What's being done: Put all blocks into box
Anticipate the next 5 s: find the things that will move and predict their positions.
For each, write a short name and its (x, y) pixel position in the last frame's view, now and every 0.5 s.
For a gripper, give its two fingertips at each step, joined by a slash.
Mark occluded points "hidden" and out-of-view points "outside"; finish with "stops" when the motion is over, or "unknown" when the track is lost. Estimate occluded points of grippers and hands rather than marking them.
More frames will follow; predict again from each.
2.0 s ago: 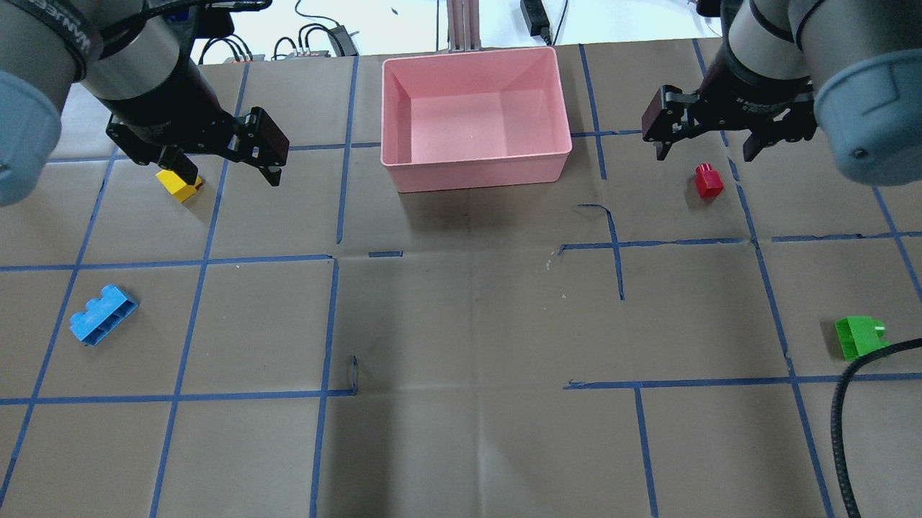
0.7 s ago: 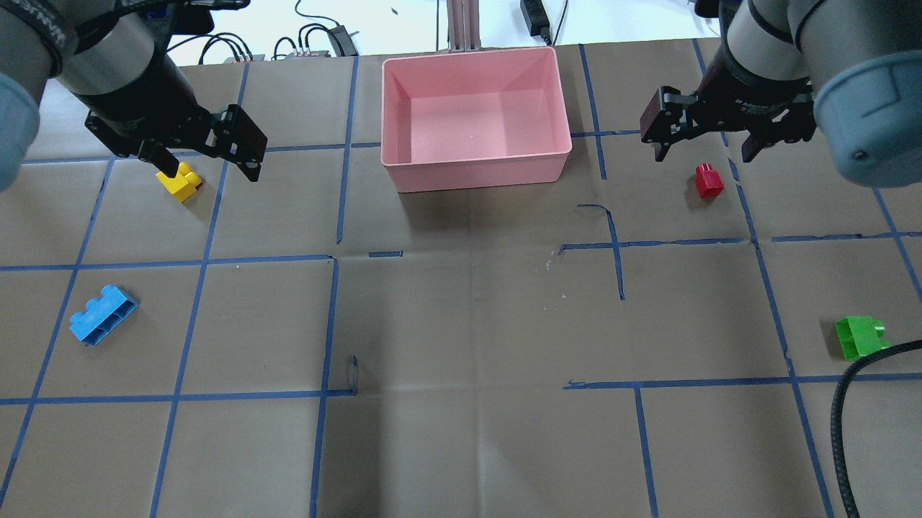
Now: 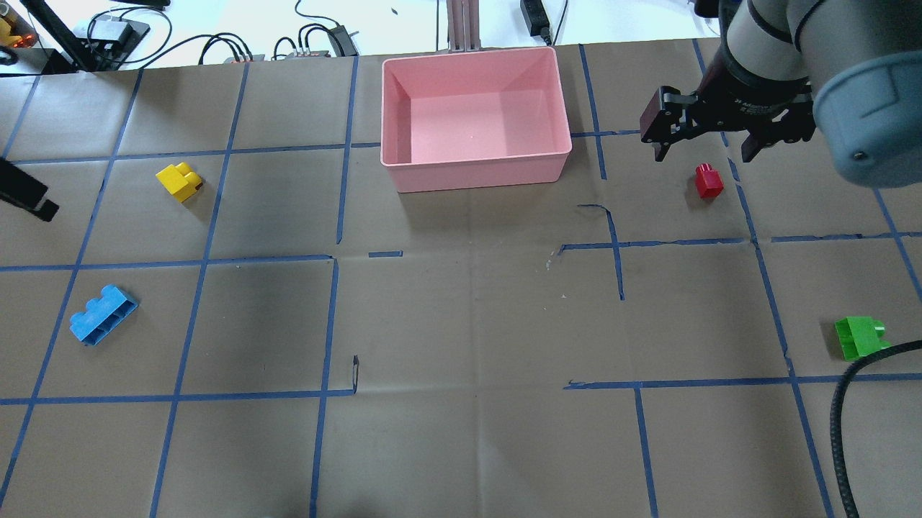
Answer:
blue block: (104, 314) (104, 314) (104, 314) (104, 314) (104, 314) (104, 314) (104, 314) (103, 313) (98, 312) (74, 291) (63, 209)
robot's left gripper: outside/(55, 217) outside (11, 258)/(45, 287) (64, 266)/(96, 295) (92, 275)/(122, 302) (105, 284)/(131, 312) (106, 291)/(131, 320) (104, 304)/(121, 324) (100, 302)/(117, 321) (76, 282)/(96, 302) (59, 201)/(84, 219)
robot's right gripper: (659, 156)/(739, 157) (672, 153)/(751, 153) (731, 148)/(811, 144) (764, 172)/(838, 159) (782, 187)/(852, 170) (799, 221)/(865, 211) (833, 266)/(897, 263) (844, 299)/(903, 299) (846, 320)/(906, 319) (841, 323)/(899, 322) (840, 333)/(898, 332)

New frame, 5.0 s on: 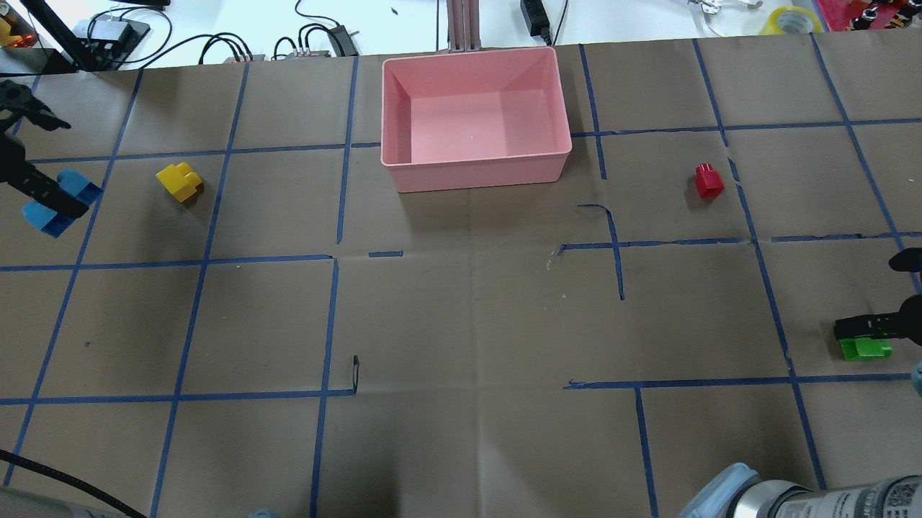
blue block: (62, 203) (147, 126) (267, 89) (392, 81) (425, 101) (440, 131) stops
green block: (862, 337) (862, 336) (876, 326) (912, 299) (920, 191) (901, 133) (867, 102) (786, 72) (654, 58) (542, 50) (487, 61)
robot's left gripper: (62, 194)/(87, 212) (134, 118)/(167, 127) (269, 75)/(304, 74) (376, 80)/(409, 75) (409, 101)/(441, 95) (398, 89)/(445, 79) (344, 50)/(396, 37) (224, 50)/(279, 44) (122, 86)/(176, 84) (92, 98)/(144, 98) (72, 99)/(126, 94)
robot's right gripper: (840, 334)/(898, 333) (840, 341)/(895, 341) (852, 335)/(890, 336) (897, 302)/outside (917, 193)/outside (879, 136)/(920, 133) (841, 107)/(881, 109) (764, 77)/(805, 82) (617, 57)/(660, 64) (509, 53)/(547, 61) (464, 64)/(499, 70)

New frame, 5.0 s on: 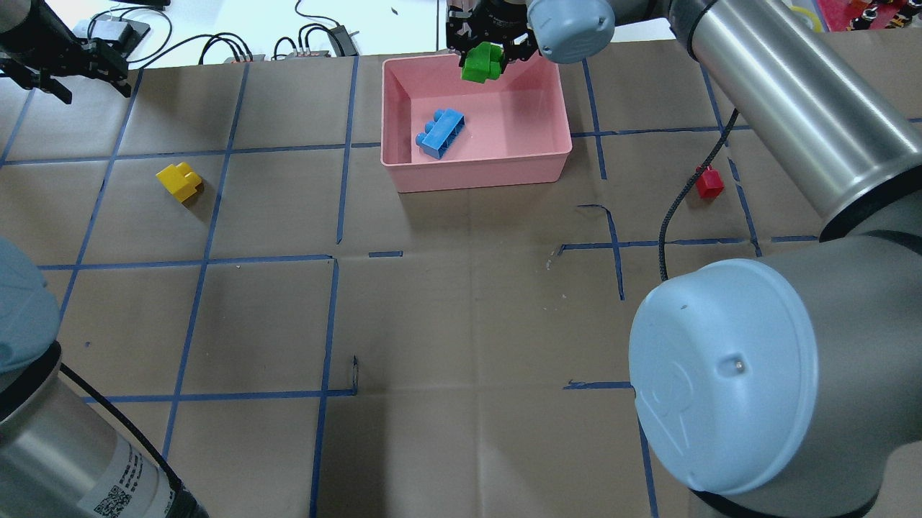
green block: (483, 62) (496, 129) stops
yellow block: (179, 180) (179, 180) (179, 180) (179, 180) (179, 180) (179, 180) (179, 179) (174, 156) (188, 97) (291, 59) (343, 85)
red block: (707, 180) (707, 180) (707, 180) (707, 180) (707, 180) (707, 180) (707, 180) (707, 180) (709, 178) (717, 172) (715, 136)
robot's left gripper: (72, 101)/(126, 94) (91, 144)/(137, 115) (122, 177)/(159, 143) (148, 184)/(182, 152) (162, 188)/(195, 157) (164, 193)/(196, 162) (174, 193)/(196, 172) (171, 178)/(192, 157) (161, 101)/(188, 81) (276, 67)/(307, 52) (383, 84)/(415, 74)
robot's right gripper: (464, 64)/(498, 70) (455, 57)/(508, 64) (523, 32)/(580, 32) (675, 47)/(739, 36) (721, 122)/(777, 114) (703, 157)/(753, 149) (686, 180)/(732, 174) (685, 193)/(726, 187) (693, 192)/(723, 187) (706, 184)/(724, 181) (733, 153)/(753, 150)

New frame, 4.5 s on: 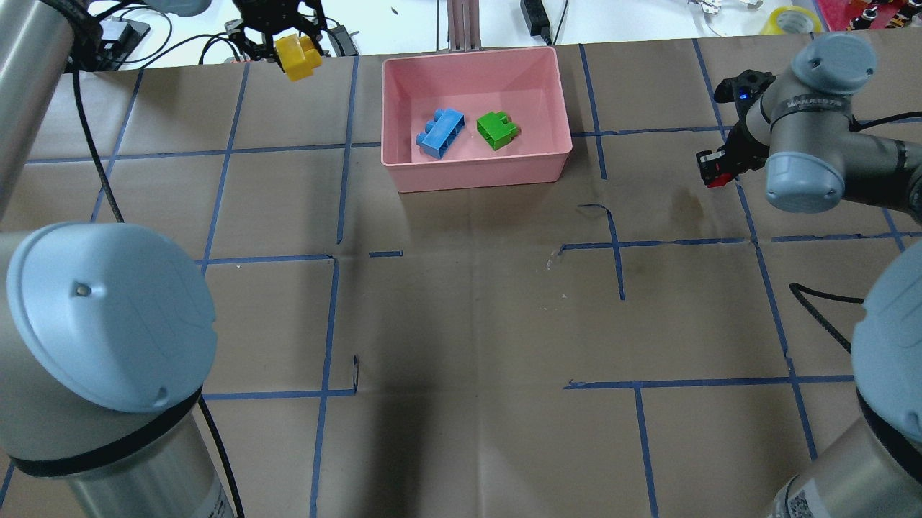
yellow block: (298, 56) (347, 87) (395, 117) (407, 146) (405, 155) stops
red block: (717, 171) (715, 134) (713, 97) (656, 68) (553, 57) (498, 82) (477, 122) (462, 151) stops
robot's left gripper: (285, 68)/(316, 53) (386, 86)/(418, 75) (401, 99)/(435, 90) (365, 73)/(416, 61) (253, 68)/(309, 59) (209, 108)/(271, 99) (204, 126)/(274, 120) (210, 141)/(281, 138) stops
robot's right gripper: (708, 181)/(726, 178) (733, 151)/(754, 147) (718, 113)/(739, 108) (650, 69)/(672, 64) (530, 65)/(552, 64) (469, 58)/(493, 57) (456, 57)/(510, 52) (502, 70)/(562, 61) (567, 135)/(641, 123) (610, 230)/(692, 222) (658, 247)/(745, 246)

